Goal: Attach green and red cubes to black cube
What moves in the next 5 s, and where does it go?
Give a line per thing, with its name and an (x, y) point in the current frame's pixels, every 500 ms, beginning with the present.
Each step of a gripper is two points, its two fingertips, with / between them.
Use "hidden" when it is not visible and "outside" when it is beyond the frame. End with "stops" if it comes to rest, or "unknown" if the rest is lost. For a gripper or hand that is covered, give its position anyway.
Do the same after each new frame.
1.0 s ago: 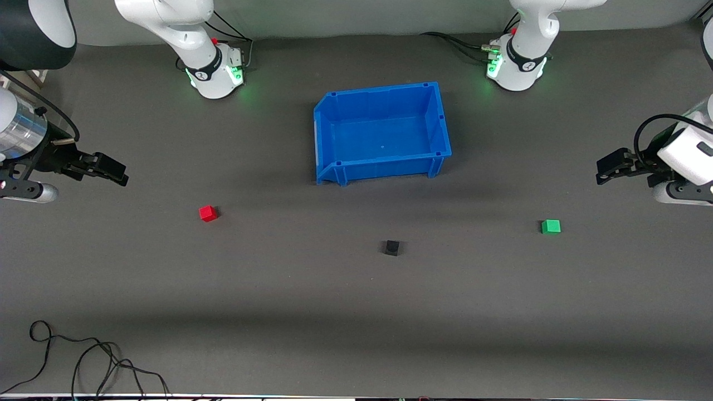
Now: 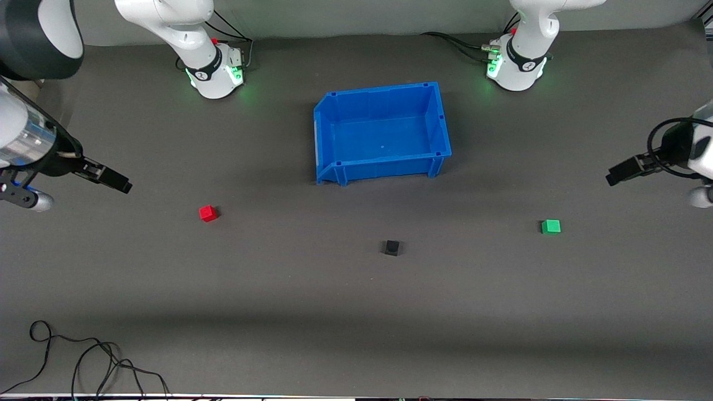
red cube: (207, 213) (207, 213) (207, 213) (207, 213) (207, 212) (207, 211) (207, 210) (213, 213) (222, 218) (275, 227) (332, 236)
green cube: (550, 226) (550, 226) (550, 226) (550, 226) (551, 227) (551, 227) (551, 228) (520, 236) (475, 247) (440, 249) (405, 251)
robot's left gripper: (609, 181)/(651, 169) (632, 197)/(643, 160) (639, 211)/(636, 171) (605, 233)/(597, 198) (577, 247)/(570, 216) (559, 243)/(555, 215) (553, 235)/(551, 223) (546, 251)/(543, 239) (478, 258)/(477, 246) (423, 262)/(423, 251) (404, 259)/(404, 248)
robot's right gripper: (93, 176)/(128, 189) (106, 189)/(132, 210) (159, 194)/(165, 226) (193, 196)/(196, 226) (195, 194)/(202, 221) (200, 197)/(209, 222) (202, 203)/(208, 218) (200, 209)/(204, 220) (215, 213)/(218, 225) (279, 221)/(279, 234) (331, 230)/(331, 243)

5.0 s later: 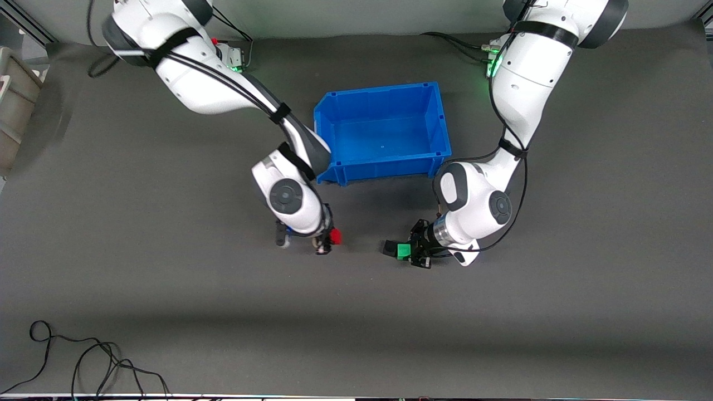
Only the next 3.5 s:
red cube: (334, 236) (353, 241) (361, 245) stops
green cube: (403, 251) (393, 246) (386, 243) stops
black cube: (391, 247) (380, 246) (373, 244) stops
robot's left gripper: (404, 259)/(403, 247) (395, 254)/(395, 243) (386, 250)/(385, 239) (389, 257)/(387, 232) (433, 272)/(432, 242) (526, 254)/(538, 224) (580, 216)/(604, 193) (590, 191)/(631, 186)
robot's right gripper: (333, 230)/(333, 243) (355, 236)/(355, 248) (358, 240)/(358, 252) (359, 239)/(358, 256) (339, 234)/(341, 264) (244, 206)/(260, 231) (159, 189)/(185, 206) (90, 178)/(125, 188)

